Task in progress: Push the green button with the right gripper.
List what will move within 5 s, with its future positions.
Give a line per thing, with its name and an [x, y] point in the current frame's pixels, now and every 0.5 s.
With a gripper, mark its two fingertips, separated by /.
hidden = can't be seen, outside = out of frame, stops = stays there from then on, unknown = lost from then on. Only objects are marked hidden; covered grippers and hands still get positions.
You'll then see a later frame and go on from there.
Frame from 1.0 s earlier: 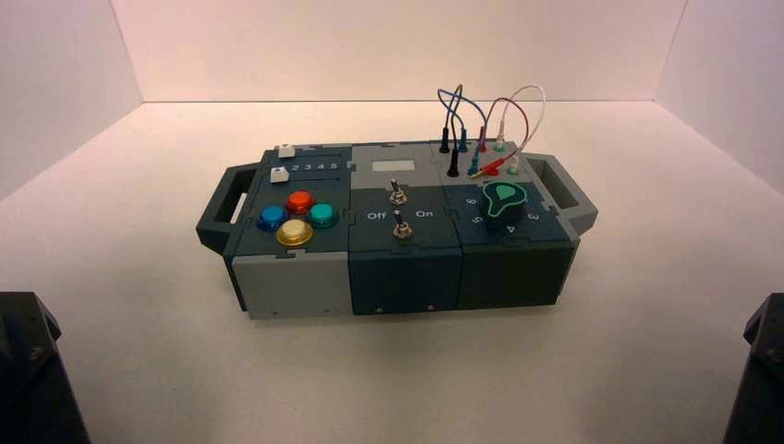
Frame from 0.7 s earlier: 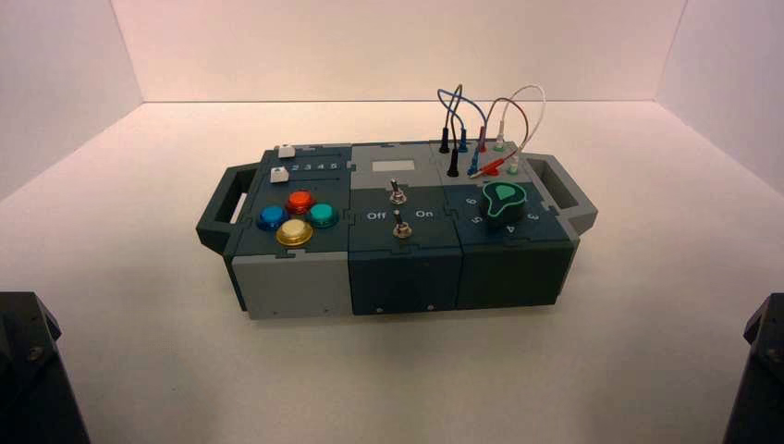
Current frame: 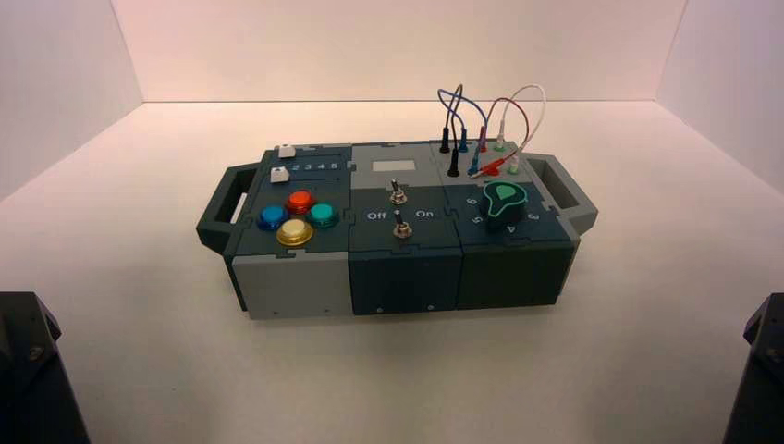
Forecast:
robot's left gripper: outside outside [217, 16]/[217, 16] [258, 74]/[258, 74] [273, 87]/[274, 87] [265, 94]/[265, 94] [189, 58]/[190, 58] [160, 62]/[160, 62] [136, 61]/[136, 61] [140, 64]/[140, 64] [161, 73]/[162, 73]
robot's right gripper: outside outside [647, 20]/[648, 20] [629, 42]/[630, 42] [617, 50]/[618, 50] [551, 72]/[551, 72] [494, 81]/[494, 81] [413, 129]/[414, 129] [352, 172]/[352, 172] [336, 198]/[337, 197] [328, 194]/[328, 194]

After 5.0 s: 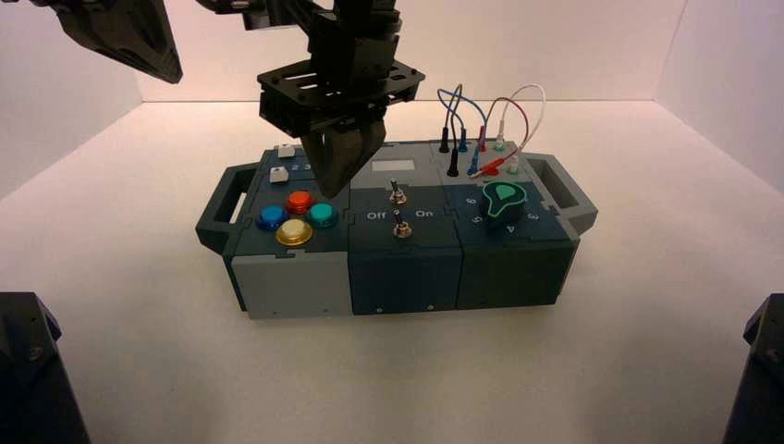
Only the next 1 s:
robot's right gripper: [327, 194]/[328, 194] [319, 217]/[319, 217] [316, 222]/[316, 222]

